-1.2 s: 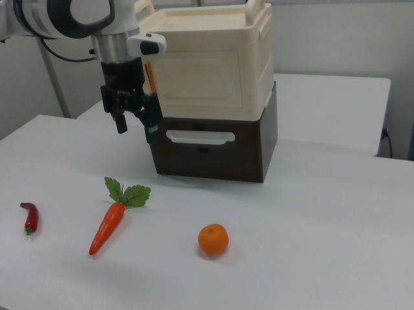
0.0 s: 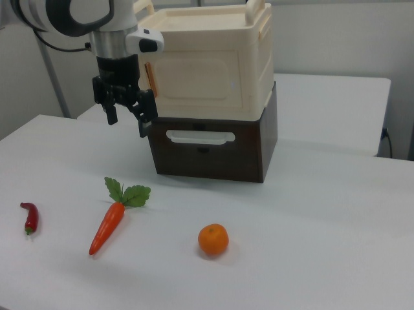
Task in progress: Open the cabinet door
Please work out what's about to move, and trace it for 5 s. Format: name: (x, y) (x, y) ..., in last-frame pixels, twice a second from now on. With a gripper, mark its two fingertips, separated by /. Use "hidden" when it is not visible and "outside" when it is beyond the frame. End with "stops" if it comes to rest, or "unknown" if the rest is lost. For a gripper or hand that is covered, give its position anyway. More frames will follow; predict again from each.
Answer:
cream cabinet door with copper handle: (194, 79) (194, 79) (194, 79) (194, 79) (194, 79) (194, 79) (193, 80) (192, 82) (192, 87) (194, 92) (196, 96)
gripper: (144, 135)/(115, 124) (153, 115)/(122, 108) (163, 92)/(135, 85) (163, 88)/(137, 83) (155, 89)/(145, 87) (155, 89)/(151, 88) (155, 89)/(151, 88) (151, 93)/(147, 93) (151, 120)/(135, 118) (150, 146)/(118, 139) (142, 142)/(115, 132)

